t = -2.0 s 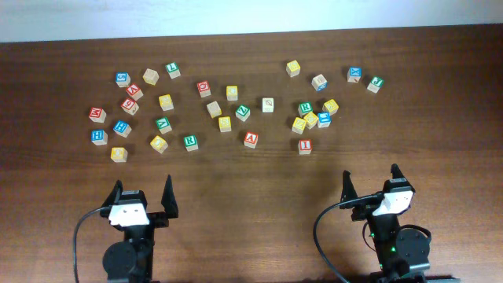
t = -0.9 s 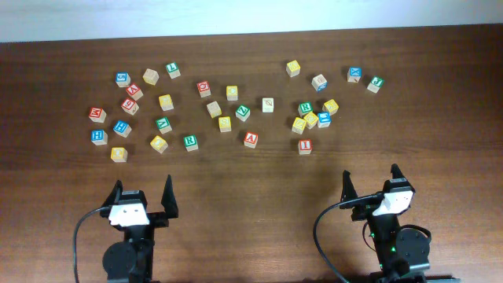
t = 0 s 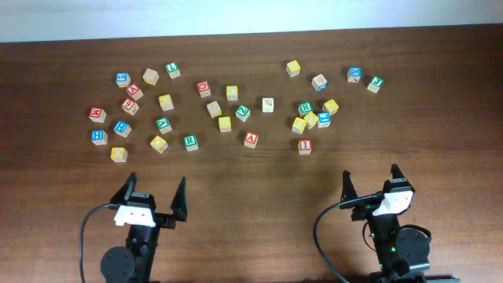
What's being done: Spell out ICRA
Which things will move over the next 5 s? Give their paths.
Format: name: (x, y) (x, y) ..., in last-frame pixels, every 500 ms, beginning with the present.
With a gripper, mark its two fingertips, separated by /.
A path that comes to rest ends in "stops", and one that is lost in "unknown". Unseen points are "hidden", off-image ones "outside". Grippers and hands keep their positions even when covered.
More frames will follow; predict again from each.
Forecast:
robot's left gripper: (135, 174)/(178, 178) (131, 162)/(184, 182) (154, 120)/(195, 137) (163, 144)/(202, 140) (171, 146)/(210, 139) (171, 142)/(207, 133) (182, 126)/(219, 118) (99, 149)/(134, 125) (95, 151)/(130, 126) stops
robot's right gripper: (347, 172)/(387, 168) (347, 172)/(387, 168) (347, 172)/(387, 168) (347, 172)/(388, 168) (347, 172)/(388, 168) (347, 172)/(388, 168) (347, 172)/(388, 168) (346, 170)/(386, 164) (339, 183)/(368, 157) (313, 116)/(346, 111) (296, 144)/(330, 142)

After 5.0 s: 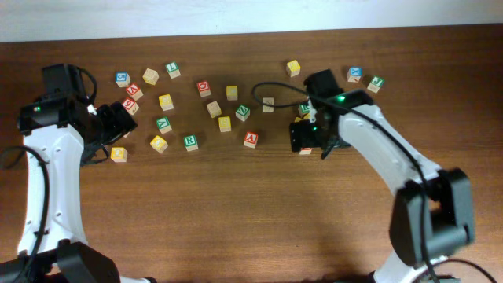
red letter I block: (305, 147) (305, 147) hidden hidden (296, 142) hidden hidden (224, 182) stops
robot's left gripper: (95, 151)/(130, 126) (95, 151)/(130, 126) (95, 151)/(130, 126) (95, 151)/(130, 126) (95, 151)/(130, 126) (95, 151)/(130, 126) (95, 151)/(130, 126) (95, 151)/(130, 126) (95, 151)/(130, 126) (117, 144)/(147, 119) (185, 66)/(225, 61)
robot's right gripper: (296, 144)/(330, 142) (289, 148)/(312, 145) (295, 148)/(307, 146) (298, 149)/(306, 148) (258, 156)/(266, 155) (220, 187)/(229, 185) (218, 183)/(226, 182) (225, 169)/(241, 167) (336, 96)/(377, 105) (430, 98)/(467, 122) (429, 98)/(467, 122)

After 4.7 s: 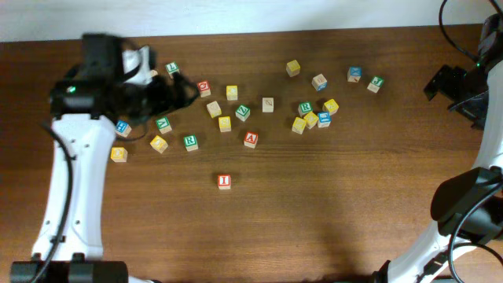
yellow letter C block: (232, 93) (232, 93) hidden hidden hidden hidden hidden hidden (242, 150) hidden hidden
robot's left gripper: (160, 106)/(195, 92) (201, 76)/(235, 73) (219, 89)/(241, 88) (223, 90)/(236, 89) (225, 89)/(236, 87) (226, 90)/(236, 89) (228, 90)/(236, 89) (229, 86)/(236, 85) (250, 145)/(258, 145) (246, 174)/(253, 174) (234, 183)/(244, 183)

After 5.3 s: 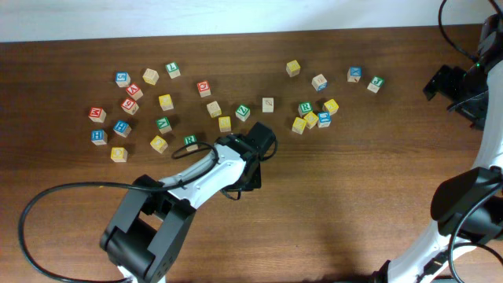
robot's left gripper: (235, 184)/(242, 184) (233, 183)/(246, 182) (214, 129)/(228, 127) (84, 145)/(117, 118) (85, 159)/(112, 128) (80, 143)/(106, 113) (89, 162)/(116, 131) (89, 162)/(116, 131) (89, 162)/(116, 131) (111, 130)/(136, 103) (59, 136)/(89, 106)
robot's right gripper: (429, 98)/(466, 122) (429, 98)/(466, 122) (429, 98)/(466, 122) (429, 98)/(466, 122) (402, 88)/(430, 116) (268, 99)/(303, 104) (256, 126)/(294, 124) (290, 111)/(328, 112) (256, 113)/(293, 114) (269, 102)/(305, 104) (272, 109)/(308, 113)

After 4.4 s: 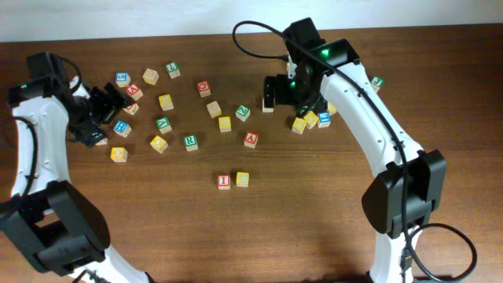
green letter R block: (191, 143) (191, 143) (191, 143) (191, 143) (191, 143) (191, 143) (191, 143) (191, 143) (206, 151) (230, 164) (254, 177)
robot's left gripper: (107, 134)/(131, 105) (65, 129)/(96, 101) (49, 156)/(78, 124) (49, 156)/(78, 124) (49, 156)/(78, 124) (57, 146)/(84, 113) (173, 129)/(203, 119) (184, 146)/(200, 141) (186, 145)/(196, 142) (196, 128)/(203, 125) (258, 176)/(267, 177)
robot's right gripper: (266, 103)/(302, 106) (274, 107)/(310, 110) (255, 113)/(291, 114) (240, 130)/(276, 130) (192, 121)/(227, 111) (321, 86)/(360, 95) (373, 83)/(410, 100) stops

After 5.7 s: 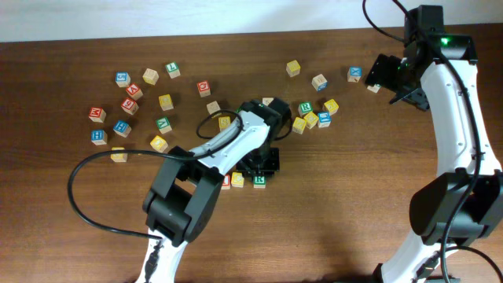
red letter A block: hidden (251, 140) (251, 140) (251, 140) (251, 140) (262, 144) (270, 147) (274, 148) (277, 154) (278, 165) (279, 175)
robot's left gripper: (253, 180)/(264, 180) (199, 114)/(238, 104) (125, 152)/(157, 130) (111, 156)/(141, 131) stops
robot's right gripper: (373, 83)/(410, 100) (373, 83)/(410, 100) (299, 81)/(330, 95) (239, 141)/(271, 146) (244, 139)/(260, 142) (251, 141)/(261, 142) (259, 147)/(282, 146) (267, 150)/(277, 149) (268, 154)/(284, 152) (276, 164)/(285, 163) (272, 177)/(283, 175)

